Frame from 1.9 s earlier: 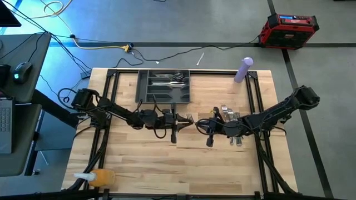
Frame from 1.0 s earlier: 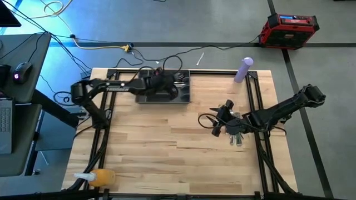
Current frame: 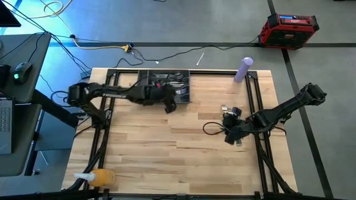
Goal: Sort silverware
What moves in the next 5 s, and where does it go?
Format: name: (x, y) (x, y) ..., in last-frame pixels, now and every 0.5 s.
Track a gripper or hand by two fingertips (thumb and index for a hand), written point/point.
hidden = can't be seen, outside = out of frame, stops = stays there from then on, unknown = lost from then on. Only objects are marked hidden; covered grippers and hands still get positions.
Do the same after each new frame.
silver fork: (229, 123) (229, 122) (228, 121) (218, 120) (208, 118) (200, 117) (200, 117) (200, 117) (200, 116) (199, 115) (173, 88)
robot's left gripper: (172, 91)/(175, 97) (174, 116)/(176, 121) (174, 119)/(176, 124) (175, 119)/(177, 124) (186, 112)/(187, 118) (200, 110)/(200, 118) (200, 109)/(201, 116) (202, 111)/(202, 115) (202, 114)/(202, 114) (201, 116)/(201, 116) (184, 105)/(184, 105)
robot's right gripper: (220, 127)/(221, 121) (223, 119)/(227, 115) (223, 119)/(227, 116) (209, 116)/(209, 116) (201, 117)/(201, 117) (198, 117)/(198, 117) (198, 117)/(198, 117) (198, 117)/(198, 116) (198, 117)/(198, 117) (199, 122)/(200, 115) (202, 119)/(205, 113)

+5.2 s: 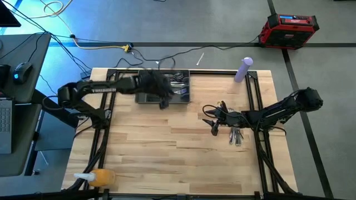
silver fork: (160, 75) (167, 79) (169, 83) (169, 88) (170, 92) stops
robot's left gripper: (175, 94)/(175, 94) (172, 80)/(172, 80) (169, 86)/(169, 86) (167, 90)/(167, 90) (171, 89)/(171, 90) (176, 98)/(176, 100) (183, 124)/(183, 127) stops
robot's right gripper: (202, 119)/(205, 113) (202, 117)/(205, 110) (203, 117)/(206, 111) (203, 117)/(206, 111) (203, 117)/(206, 111) (211, 122)/(213, 115) (229, 121)/(235, 117) (231, 122)/(236, 119) (234, 124)/(238, 121) (234, 124)/(240, 122) (233, 125)/(234, 125)

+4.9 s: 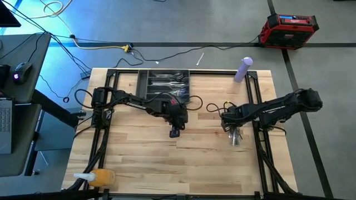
silver table knife: (234, 128) (233, 129) (233, 130) (233, 130) (233, 130) (232, 132) (227, 134) (214, 135) (210, 135) (206, 136) (205, 136)
silver fork: (236, 129) (240, 128) (245, 128) stops
silver fork: (237, 129) (242, 129) (246, 128) stops
silver spoon: (234, 124) (229, 123) (226, 122) (226, 122) (226, 122) (226, 120) (226, 113) stops
small silver fork: (232, 122) (228, 122) (224, 122) (224, 122) (224, 122) (224, 119) (225, 112) stops
robot's left gripper: (183, 126)/(183, 129) (183, 126)/(183, 129) (181, 126)/(181, 129) (181, 126)/(181, 129) (181, 126)/(181, 129) (181, 127)/(181, 130) (183, 127)/(182, 130) (194, 135)/(192, 140) (198, 134)/(196, 141) (199, 134)/(198, 140) (199, 135)/(198, 137)
robot's right gripper: (233, 125)/(235, 124) (226, 121)/(229, 119) (232, 125)/(238, 122) (235, 133)/(236, 126) (235, 134)/(235, 130) (234, 137)/(234, 135) (232, 137)/(232, 137) (213, 138)/(213, 138) (212, 139)/(212, 139) (207, 138)/(207, 138) (207, 138)/(207, 138)

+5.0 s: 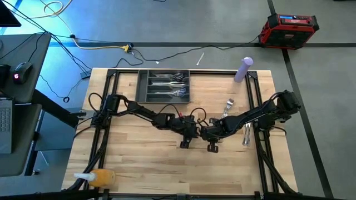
silver table knife: (205, 136) (200, 133) (184, 111) (171, 90) (169, 85) stops
silver table knife: (200, 59) (200, 59) (200, 59) (200, 59) (200, 59) (200, 59) (200, 59) (200, 59) (200, 59) (216, 52) (213, 76)
hand on the left: outside outside outside outside outside outside outside (216, 48)/(213, 48) (201, 60)/(198, 61) (218, 49)/(216, 52) (219, 65)/(215, 68)
robot's left gripper: (199, 135)/(198, 137) (198, 135)/(197, 137) (189, 116)/(189, 118) (165, 89)/(165, 91) (160, 87)/(160, 89) (161, 85)/(161, 89) (166, 85)/(168, 93) (176, 117)/(178, 124) (174, 119)/(176, 127) stops
robot's right gripper: (207, 138)/(207, 138) (210, 138)/(210, 135) (222, 115)/(226, 109) (222, 116)/(226, 111) (220, 118)/(223, 113) (219, 118)/(222, 113) (227, 120)/(229, 115) (228, 125)/(232, 121) (237, 127)/(242, 125) (245, 132)/(245, 132) (245, 137)/(245, 137)

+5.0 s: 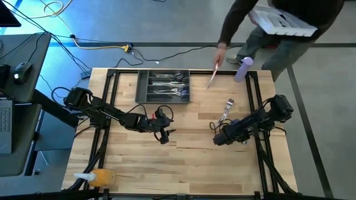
silver fork: (244, 128) (230, 130) (216, 133) (196, 141) (193, 142) (190, 142) (188, 139) (187, 137) (188, 137) (186, 133) (176, 108)
silver fork: (245, 129) (231, 131) (217, 134) (197, 144) (196, 147) stops
silver table knife: (213, 76) (216, 81) (218, 86) (220, 88) stops
robot's left gripper: (174, 122)/(176, 130) (174, 122)/(176, 130) (174, 123)/(176, 131) (174, 123)/(176, 130) (174, 122)/(176, 130) (175, 124)/(177, 131) (182, 130)/(183, 138) (186, 133)/(185, 139) (185, 137)/(185, 137) (182, 132)/(182, 132) (172, 107)/(172, 107)
robot's right gripper: (245, 137)/(245, 137) (222, 130)/(222, 130) (218, 135)/(219, 132) (201, 147)/(202, 141) (195, 146)/(194, 140) (191, 142)/(191, 141) (186, 137)/(186, 137) (186, 137)/(186, 137) (187, 137)/(188, 137) (195, 132)/(196, 126) (204, 121)/(207, 115)

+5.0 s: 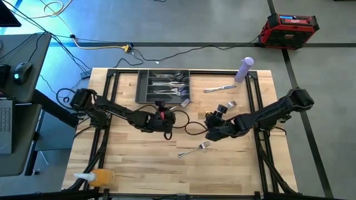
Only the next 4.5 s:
silver fork: (176, 108) (171, 96) (170, 91) stops
silver fork: (195, 149) (195, 149) (195, 149) (195, 149) (195, 149) (194, 149) (193, 149) (191, 148) (189, 141) (188, 139)
robot's left gripper: (172, 107)/(172, 107) (168, 92)/(168, 92) (163, 86)/(162, 88) (164, 86)/(164, 91) (165, 110)/(166, 115) (167, 116)/(169, 121) (174, 128)/(175, 133) (175, 125)/(176, 130) (179, 132)/(179, 137) (187, 136)/(186, 144)
robot's right gripper: (204, 121)/(207, 115) (204, 122)/(207, 116) (204, 123)/(207, 117) (202, 141)/(202, 135) (200, 146)/(198, 140) (194, 154)/(193, 151) (193, 150)/(193, 150) (191, 149)/(190, 144) (190, 143)/(190, 143) (190, 139)/(190, 139)

